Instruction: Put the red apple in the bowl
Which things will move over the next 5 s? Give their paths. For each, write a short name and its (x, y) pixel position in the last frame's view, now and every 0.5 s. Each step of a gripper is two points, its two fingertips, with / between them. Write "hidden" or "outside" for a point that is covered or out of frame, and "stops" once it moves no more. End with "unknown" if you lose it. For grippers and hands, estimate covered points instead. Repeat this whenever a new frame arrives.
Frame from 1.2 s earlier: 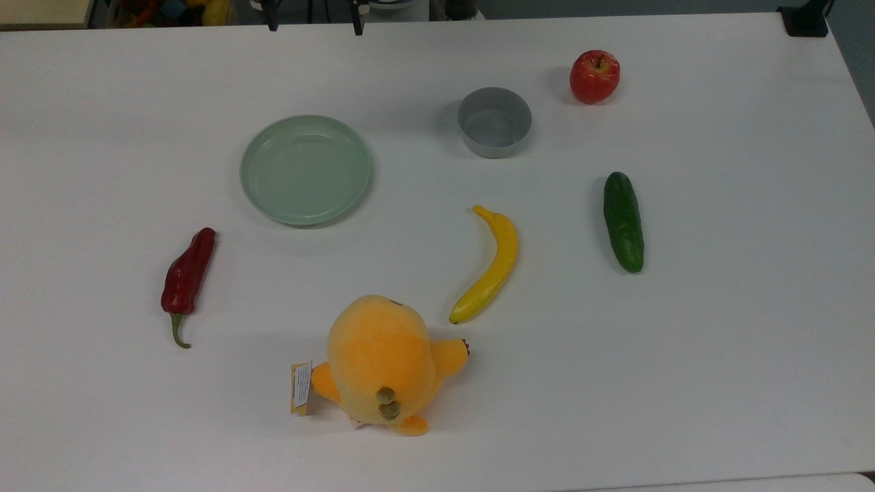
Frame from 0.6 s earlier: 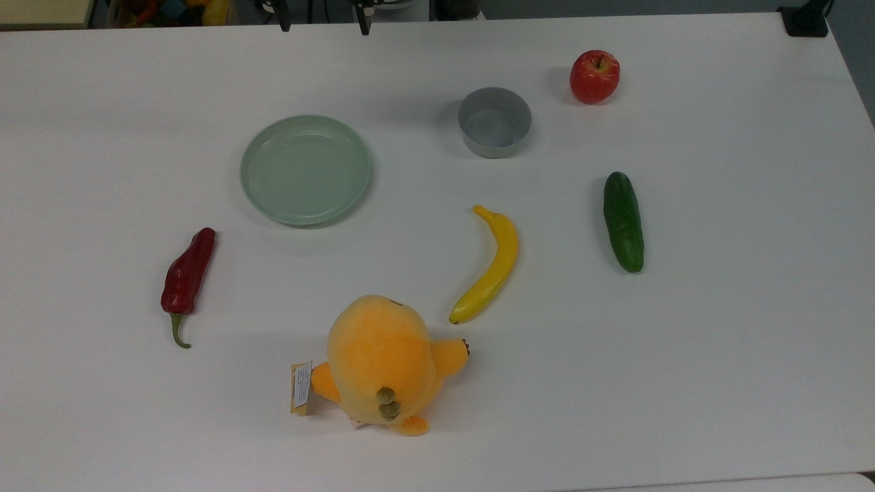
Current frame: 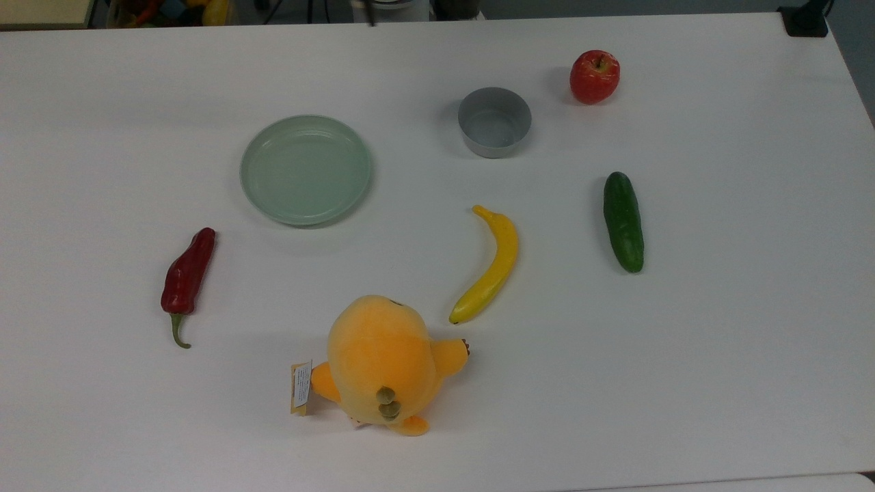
red apple: (595, 77) (595, 77) (595, 77) (595, 77) (595, 77) (598, 77) (602, 77) (575, 76) (528, 87) (507, 94) (491, 111)
gripper: (371, 21)/(445, 12) outside (560, 23)/outside (578, 38)/(621, 10) (577, 72)/(616, 45) (577, 81)/(605, 60) (584, 78)/(613, 57) (551, 74)/(587, 56) (506, 82)/(542, 66) (484, 91)/(520, 75) (468, 96)/(518, 77)

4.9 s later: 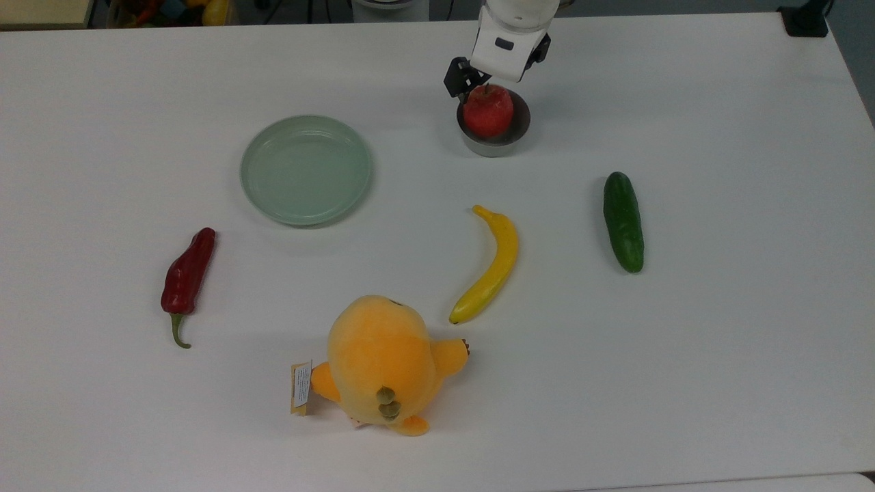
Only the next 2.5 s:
gripper: (467, 98)/(516, 77) (466, 87)/(523, 74) (384, 61)/(454, 63) (319, 37)/(390, 40) (314, 34)/(385, 35) (306, 34)/(378, 37)

